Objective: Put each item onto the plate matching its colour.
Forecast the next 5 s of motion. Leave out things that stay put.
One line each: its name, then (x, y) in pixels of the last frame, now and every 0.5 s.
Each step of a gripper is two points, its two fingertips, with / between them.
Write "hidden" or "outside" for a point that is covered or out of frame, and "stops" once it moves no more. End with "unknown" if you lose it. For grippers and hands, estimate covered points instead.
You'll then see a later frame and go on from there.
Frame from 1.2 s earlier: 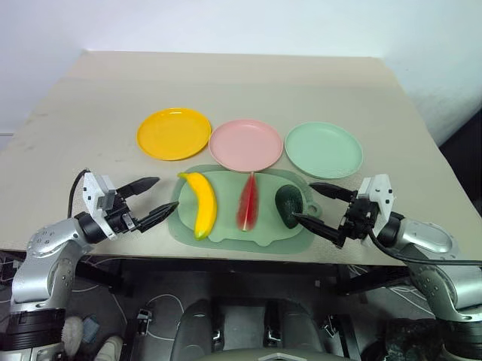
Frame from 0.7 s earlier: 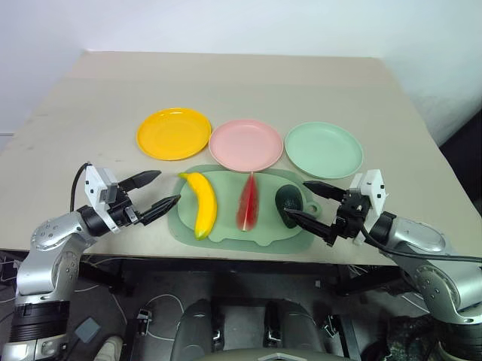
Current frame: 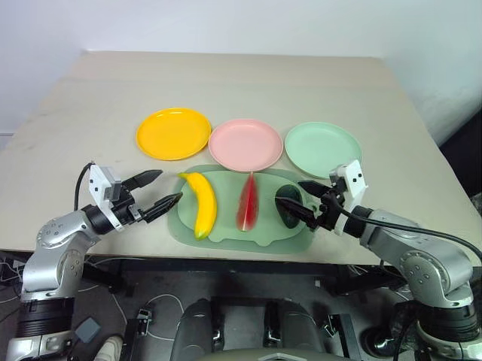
dark green avocado: (289, 205) (289, 205) (291, 191) (307, 140) (311, 144) (311, 146) (311, 147) (311, 147) (311, 147) (311, 147) hidden
red watermelon slice: (248, 205) (248, 205) (248, 205) (247, 205) (244, 205) (244, 205) (244, 205) (244, 205) (245, 205) (247, 204) (241, 181)
left gripper: (163, 171)/(183, 193) (163, 171)/(184, 192) (162, 170)/(183, 192) (159, 171)/(181, 193) (155, 172)/(178, 194) (155, 170)/(177, 193) (159, 169)/(180, 192) (165, 177)/(184, 202) (173, 182)/(189, 209) stops
right gripper: (297, 183)/(275, 199) (294, 188)/(271, 202) (296, 180)/(274, 196) (313, 130)/(289, 146) (314, 128)/(294, 145) (310, 134)/(288, 149) (287, 165)/(264, 177) (258, 191)/(235, 199) (253, 194)/(230, 209) (239, 187)/(236, 210) (229, 161)/(232, 185)

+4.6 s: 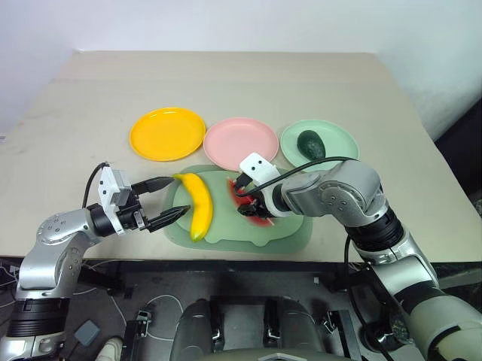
red watermelon slice: (248, 204) (239, 175) (231, 146) (228, 144) (229, 144) (229, 144) (232, 145) (235, 145) stops
yellow banana: (200, 204) (197, 205) (195, 206) (194, 206) (194, 206) (194, 206) (197, 205) (199, 204) (201, 202) (192, 174) (169, 139)
left gripper: (175, 178)/(191, 206) (173, 179)/(190, 206) (172, 179)/(190, 205) (171, 179)/(190, 205) (167, 170)/(189, 194) (160, 161)/(188, 181) (165, 175)/(196, 189) (173, 184)/(205, 194) (182, 191)/(216, 195) (178, 172)/(204, 175) (155, 140)/(181, 142)
right gripper: (235, 186)/(238, 209) (227, 155)/(230, 179) (220, 124)/(222, 150) (218, 125)/(216, 153) (238, 111)/(225, 142) (254, 120)/(233, 153) (262, 150)/(244, 182) (269, 164)/(253, 196) (275, 167)/(260, 198) (272, 166)/(256, 195) (267, 162)/(249, 188)

